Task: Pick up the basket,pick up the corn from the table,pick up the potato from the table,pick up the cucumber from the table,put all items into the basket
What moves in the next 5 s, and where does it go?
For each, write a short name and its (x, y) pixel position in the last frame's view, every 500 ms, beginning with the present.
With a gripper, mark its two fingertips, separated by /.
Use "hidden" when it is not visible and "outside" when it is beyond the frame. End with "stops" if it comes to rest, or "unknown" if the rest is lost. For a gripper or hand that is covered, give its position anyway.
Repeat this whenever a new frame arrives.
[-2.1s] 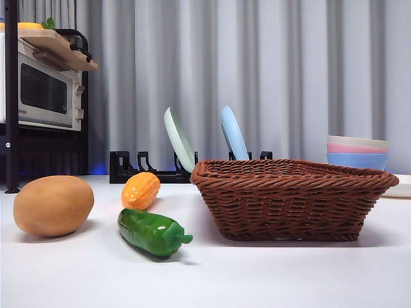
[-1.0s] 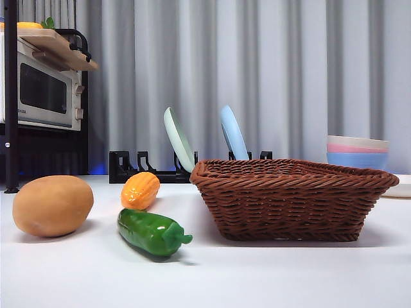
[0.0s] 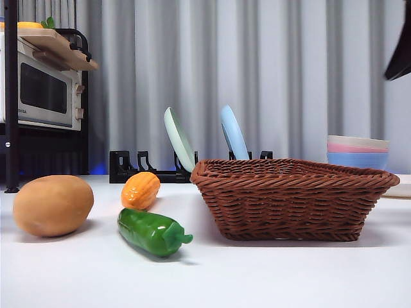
brown wicker basket: (294, 200) (294, 200) (294, 200) (298, 199) (307, 164) (321, 81) (331, 60) (324, 74) (275, 110) (254, 98) (254, 98)
orange-yellow corn cob: (141, 191) (141, 191) (141, 191) (141, 191) (141, 191) (141, 191) (141, 180) (147, 132) (191, 13) (251, 77) (261, 86)
left gripper: outside (9, 54)/(12, 51) (21, 48)/(25, 45) (22, 51)/(26, 47) (40, 74)/(55, 66) (91, 139)/(128, 127) (123, 174)/(160, 172) (123, 152)/(158, 156) outside (212, 72)/(252, 72) (132, 12)/(170, 15)
right gripper: (385, 76)/(389, 80) (347, 95)/(372, 107) (322, 126)/(365, 143) (317, 166)/(346, 174) (329, 134)/(337, 136) (351, 48)/(359, 50) (367, 26)/(375, 29) (356, 42)/(364, 44) (302, 82)/(310, 84) (284, 72)/(293, 74) (283, 71)/(292, 73)

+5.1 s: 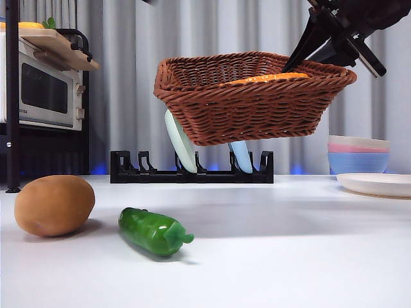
brown wicker basket: (254, 98) (254, 98) (254, 98) (255, 99) (247, 99) (228, 96) (232, 100) (264, 100) (293, 97) stops
orange-yellow corn cob: (263, 87) (266, 86) (266, 86) (267, 86) (261, 85) (245, 80) (248, 84) (271, 91) (296, 92) stops
tan potato: (54, 206) (54, 206) (54, 206) (47, 138) (83, 38) (194, 49) (192, 79) (219, 87) (251, 88) stops
green cucumber: (154, 232) (154, 232) (154, 232) (154, 232) (154, 232) (154, 232) (154, 232) (154, 232) (154, 232) (154, 232) (109, 172)
left gripper: (116, 0)/(153, 4) (13, 97)/(77, 93) (19, 184)/(84, 181) (21, 139)/(86, 146) (60, 39)/(120, 42) (175, 62)/(230, 52) (171, 82)/(229, 77) outside (72, 101)/(137, 73) (107, 234)/(173, 223) (89, 178)/(120, 181)
right gripper: (283, 71)/(292, 73) (283, 71)/(292, 73) (283, 71)/(292, 73) (283, 72)/(292, 74) (277, 71)/(285, 73) (261, 66)/(269, 68) (262, 69)/(271, 71) (292, 73)/(300, 75) (322, 73)/(329, 75) stops

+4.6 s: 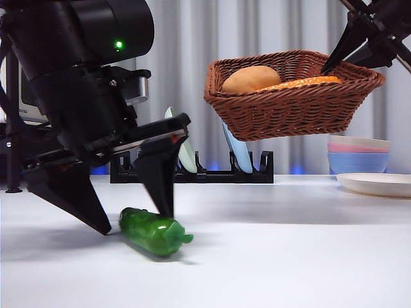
brown wicker basket: (294, 95) (293, 96) (254, 94) (240, 94) (229, 106) (226, 154) (226, 196) stops
orange-yellow corn cob: (298, 90) (297, 91) (262, 85) (250, 83) (240, 91) (235, 139) (234, 183) stops
tan potato: (252, 85) (252, 86) (209, 79) (195, 77) (186, 87) (189, 135) (194, 178) stops
green cucumber: (154, 232) (103, 163) hidden hidden (180, 59) hidden hidden hidden hidden hidden hidden
left gripper: (108, 233)/(170, 223) (87, 170)/(112, 175) outside outside (137, 33)/(163, 33) (106, 0)/(135, 3) outside outside outside outside outside
right gripper: (322, 72)/(330, 74) (322, 72)/(330, 74) (283, 69)/(291, 71) (270, 68)/(278, 70) (263, 77)/(272, 79) (266, 124)/(279, 127) (272, 124)/(301, 137) (302, 48)/(326, 63) (349, 25)/(353, 29) (385, 44)/(389, 49) (391, 47)/(395, 53)

